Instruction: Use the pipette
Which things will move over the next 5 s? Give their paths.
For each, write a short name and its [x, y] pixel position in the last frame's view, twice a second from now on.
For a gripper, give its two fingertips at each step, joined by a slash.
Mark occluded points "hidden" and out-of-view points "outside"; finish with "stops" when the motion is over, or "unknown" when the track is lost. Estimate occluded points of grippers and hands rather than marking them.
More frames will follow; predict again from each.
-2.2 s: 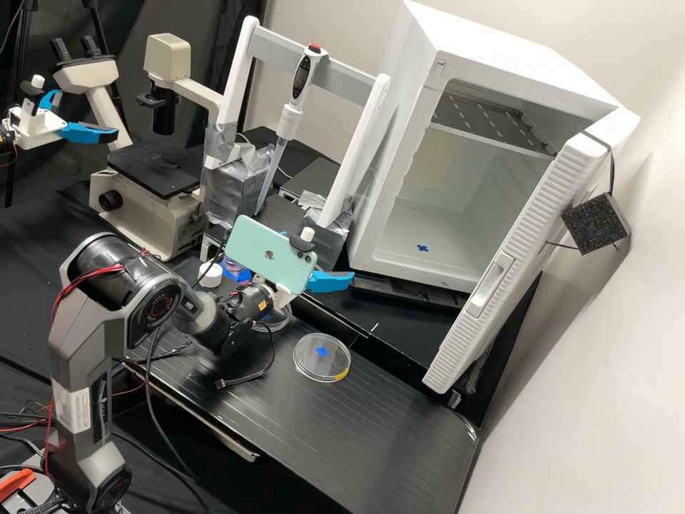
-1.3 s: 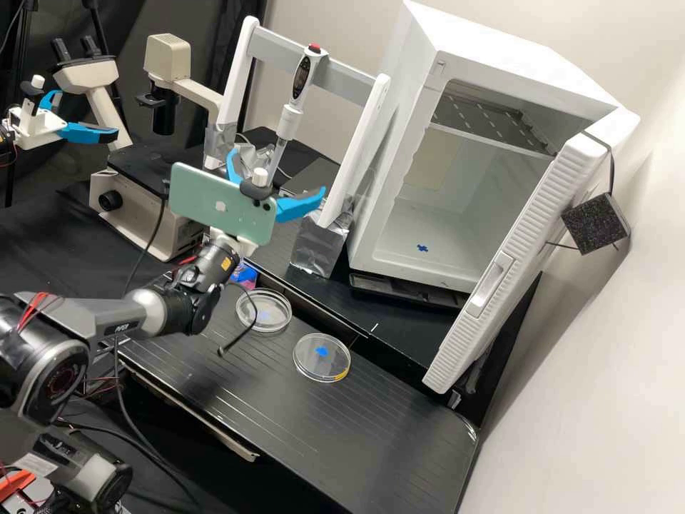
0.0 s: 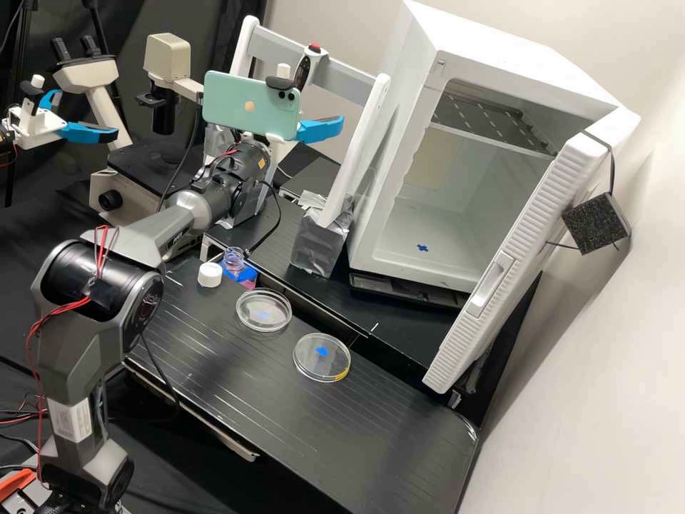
white pipette with red button: [290, 121] [290, 121] [290, 121] [290, 121] [290, 121] [291, 121] [291, 121] [290, 121] [295, 114] [299, 107] [284, 123]
robot's right gripper: [313, 111]/[293, 105] [316, 107]/[296, 100] [309, 121]/[289, 115] [310, 120]/[290, 113] [310, 121]/[290, 114] [310, 123]/[290, 115] [310, 123]/[290, 116] [308, 121]/[288, 114] [312, 115]/[292, 108] [324, 103]/[304, 94] [297, 118]/[275, 108]

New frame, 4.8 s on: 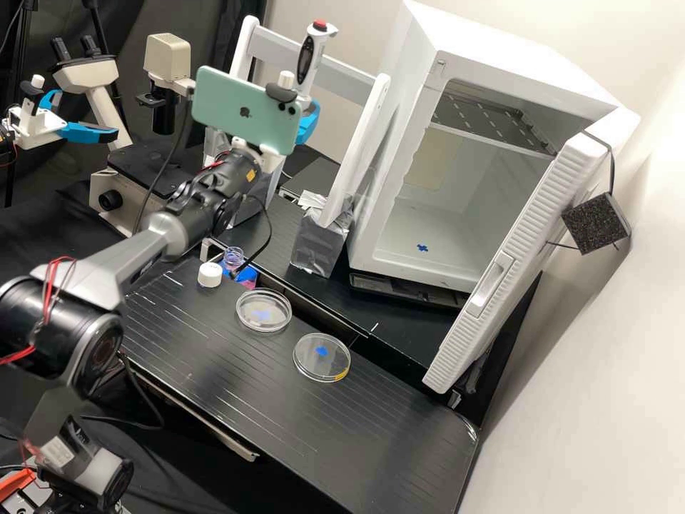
white pipette with red button: [294, 109] [268, 142] [261, 157] [253, 177] [246, 183] [244, 193] [244, 198] [249, 182] [253, 172] [265, 189] [281, 223]
robot's right gripper: [314, 108]/[292, 98] [286, 143]/[265, 133] [280, 159]/[260, 149] [269, 177]/[249, 168] [262, 184]/[243, 175] [256, 207]/[237, 199] [258, 205]/[239, 196] [268, 172]/[248, 162] [275, 158]/[254, 147] [301, 189]/[277, 174] [305, 220]/[282, 204]

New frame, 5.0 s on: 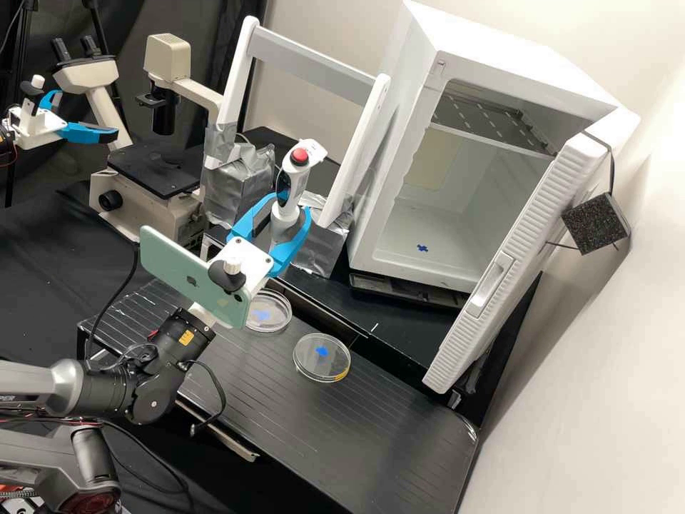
white pipette with red button: [281, 223] [281, 224] [272, 206] [259, 136] [274, 98] [280, 85] [286, 93] [273, 102] [277, 109] [282, 114] [286, 119]
robot's right gripper: [305, 220]/[282, 204] [304, 222]/[282, 207] [289, 200]/[265, 186] [282, 131]/[258, 123] [295, 102]/[273, 95] [305, 74]/[283, 68] [308, 85]/[288, 78] [292, 97]/[271, 90] [300, 106]/[279, 99] [300, 119]/[280, 111] [327, 133]/[257, 106]

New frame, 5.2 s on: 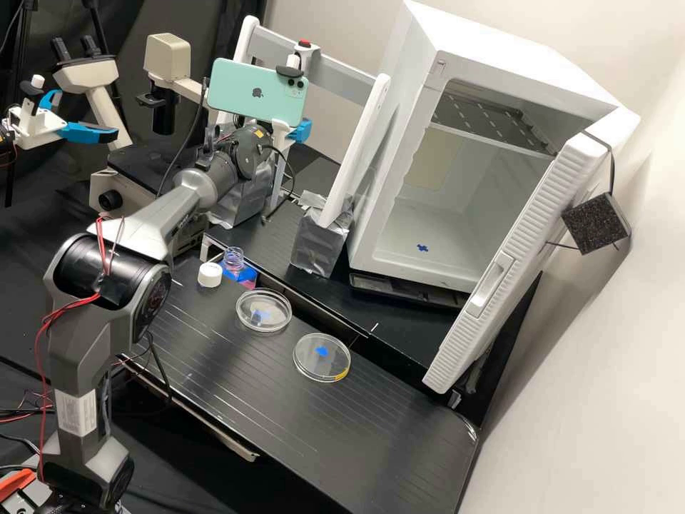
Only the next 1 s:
robot's right gripper: [332, 132]/[262, 109] [320, 142]/[247, 119] [330, 151]/[252, 109]

